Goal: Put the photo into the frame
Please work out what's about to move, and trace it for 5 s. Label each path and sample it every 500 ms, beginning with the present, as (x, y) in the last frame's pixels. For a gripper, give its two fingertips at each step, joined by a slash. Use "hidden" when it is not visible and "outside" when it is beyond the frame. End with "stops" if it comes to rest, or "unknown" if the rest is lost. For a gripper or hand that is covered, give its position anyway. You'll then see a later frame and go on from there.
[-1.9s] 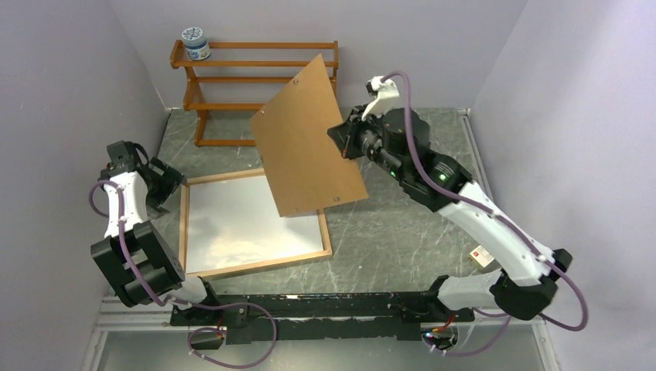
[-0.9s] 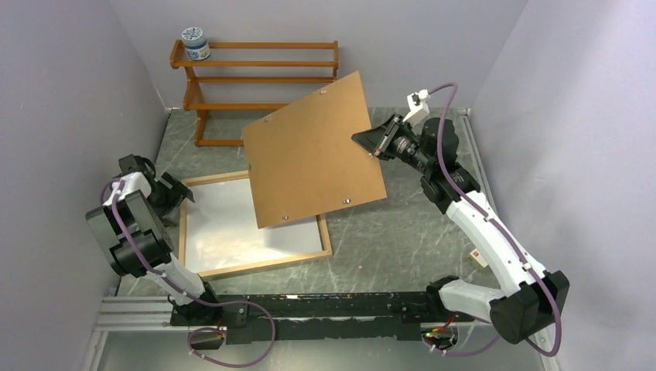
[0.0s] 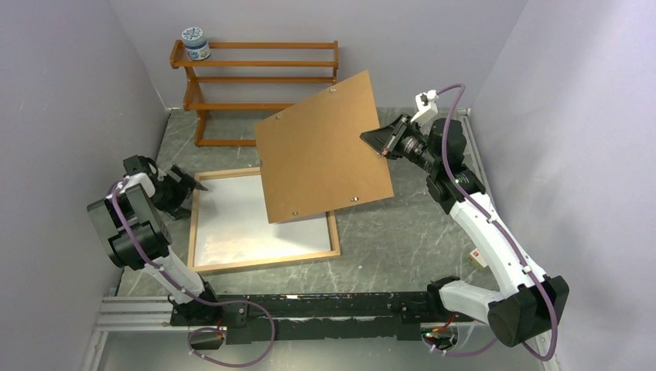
brown backing board: (323, 152) (321, 178) (313, 191) (308, 200) (306, 202) (305, 205) (305, 206) (305, 205) (304, 204) (305, 208) (305, 210)
wooden picture frame: (262, 215) (303, 212) stops
white photo sheet: (262, 215) (303, 212) (303, 212) (304, 212) (304, 211) (304, 211) (304, 211) (304, 211) (304, 211) (304, 211) hidden
robot's left gripper: (193, 211)/(206, 189) (231, 210)/(240, 188) (225, 205)/(236, 183) (229, 208)/(239, 186) (234, 204)/(241, 182) (234, 204)/(241, 182) (233, 205)/(241, 183) (232, 207)/(241, 185) (226, 209)/(237, 189) stops
robot's right gripper: (362, 134)/(362, 134) (362, 157)/(363, 157) (357, 178)/(357, 178) (349, 178)/(349, 178) (346, 180)/(347, 181) (341, 186)/(353, 197) (336, 192)/(357, 202) (335, 202)/(361, 205) (336, 200)/(364, 200) (345, 191)/(371, 194) (357, 190)/(384, 195)

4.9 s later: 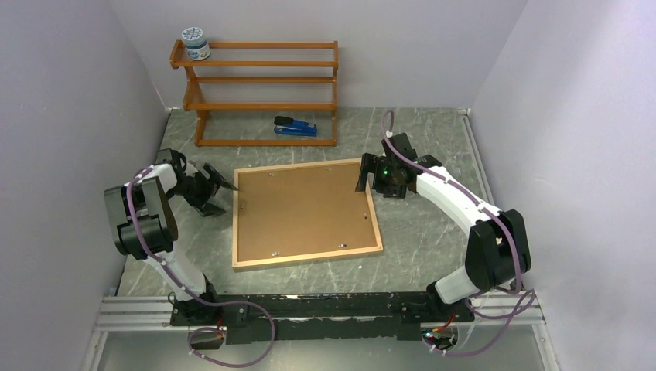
brown backing board: (304, 210) (305, 210) (310, 208) (315, 206) (316, 206) (316, 206) (316, 206) (316, 206) (317, 206) (324, 205) (333, 206)
wooden picture frame: (304, 211) (305, 211) (310, 209) (315, 207) (316, 207) (316, 207) (316, 207) (316, 207) (317, 207) (324, 206) (333, 206)
robot's left gripper: (225, 210)/(237, 189) (235, 207)/(248, 188) (248, 198)/(261, 180) (242, 205)/(258, 189) (241, 212)/(253, 200) (242, 210)/(252, 200) (242, 210)/(252, 201) (242, 210)/(252, 200) (241, 209)/(248, 202) (256, 209)/(259, 206) (262, 211)/(265, 208)
robot's right gripper: (357, 189)/(383, 195) (358, 201)/(382, 209) (363, 209)/(387, 217) (371, 214)/(396, 217) (373, 213)/(392, 214) (373, 217)/(390, 217) (379, 217)/(387, 217) (380, 217)/(391, 217) (362, 192)/(377, 195) (319, 190)/(329, 195) (278, 195)/(285, 199)

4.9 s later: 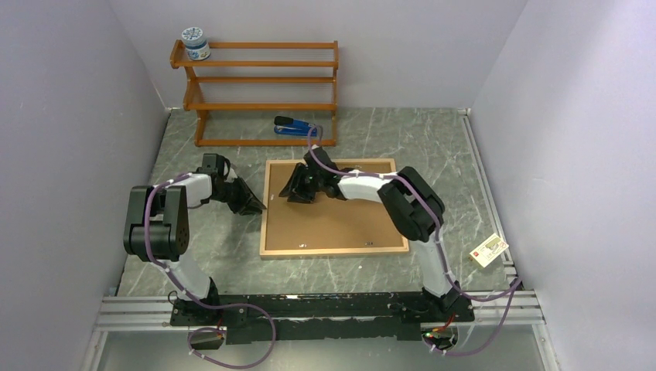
robot's left gripper: (262, 211)/(265, 208) (262, 216)/(265, 213) (262, 216)/(266, 213) (262, 216)/(266, 213) (262, 218)/(266, 215) (255, 194)/(265, 186) (258, 189)/(269, 181) (265, 189)/(270, 185) stops
robot's right gripper: (280, 195)/(288, 199) (270, 193)/(275, 196) (267, 193)/(272, 196) (265, 192)/(271, 196) (265, 189)/(278, 195) (301, 158)/(314, 163) (293, 172)/(306, 175) (288, 164)/(300, 167) (290, 163)/(301, 165) (293, 164)/(306, 162) (301, 154)/(318, 143)

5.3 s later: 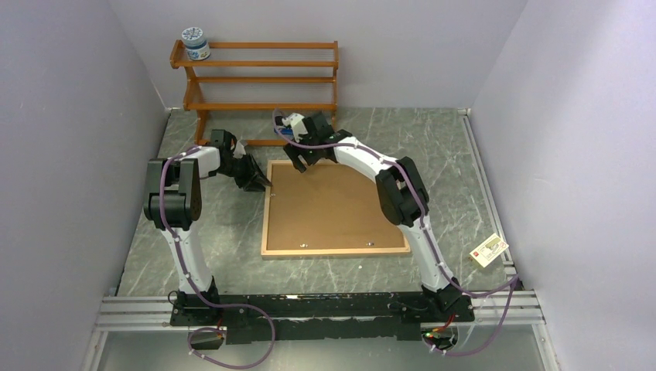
robot's right gripper: (296, 167)/(310, 154) (300, 168)/(310, 157) (302, 164)/(306, 159) (304, 167)/(312, 157) (305, 167)/(313, 157) (305, 166)/(311, 160) (304, 164)/(309, 159) (310, 162)/(315, 158) (305, 168)/(319, 157) (302, 167)/(311, 159) (306, 162)/(307, 161)

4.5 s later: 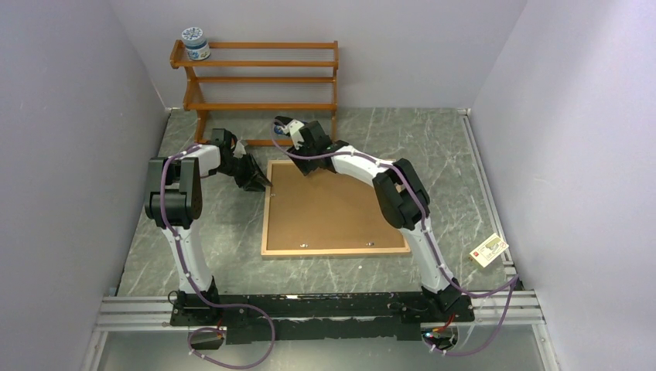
robot's left gripper: (266, 190)/(271, 185) (266, 189)/(271, 185) (266, 190)/(271, 185) (266, 190)/(273, 184) (266, 190)/(273, 184) (266, 190)/(271, 185) (266, 190)/(272, 185) (266, 190)/(273, 183) (263, 194)/(275, 183) (268, 192)/(280, 180) (276, 180)/(287, 170)
robot's right gripper: (301, 168)/(312, 159) (306, 162)/(307, 161) (322, 161)/(333, 156) (351, 175)/(366, 168) (358, 168)/(371, 158) (364, 162)/(367, 159) (365, 161)/(371, 156) (376, 158)/(386, 154) (384, 157)/(409, 161) (394, 205)/(417, 218) (383, 221)/(403, 236)

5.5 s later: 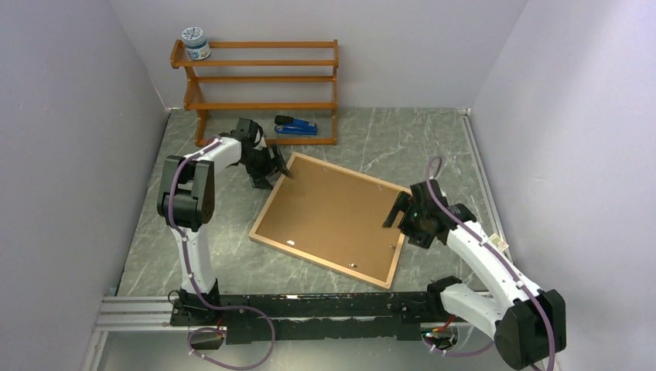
brown backing board: (337, 215) (337, 215) (337, 215) (338, 216) (337, 220) (334, 225) (330, 228) (323, 231) (320, 229) (319, 222) (319, 222)
wooden picture frame: (337, 216) (337, 216) (337, 216) (338, 217) (337, 221) (334, 226) (330, 229) (323, 231) (320, 229) (319, 222) (319, 222)
robot's left gripper: (272, 187)/(290, 177) (245, 215)/(266, 200) (264, 233)/(280, 215) (263, 232)/(280, 215) (251, 254)/(271, 236) (261, 230)/(277, 212) (267, 201)/(281, 188) (267, 192)/(281, 180) (269, 187)/(282, 175) (264, 189)/(283, 180) (262, 198)/(277, 195)
robot's right gripper: (385, 225)/(409, 240) (375, 172)/(400, 180) (359, 177)/(382, 179) (359, 178)/(381, 181) (360, 181)/(382, 183) (367, 201)/(390, 204) (366, 224)/(388, 231) (352, 227)/(374, 236) (351, 213)/(373, 220) (351, 204)/(373, 210) (353, 206)/(375, 212)

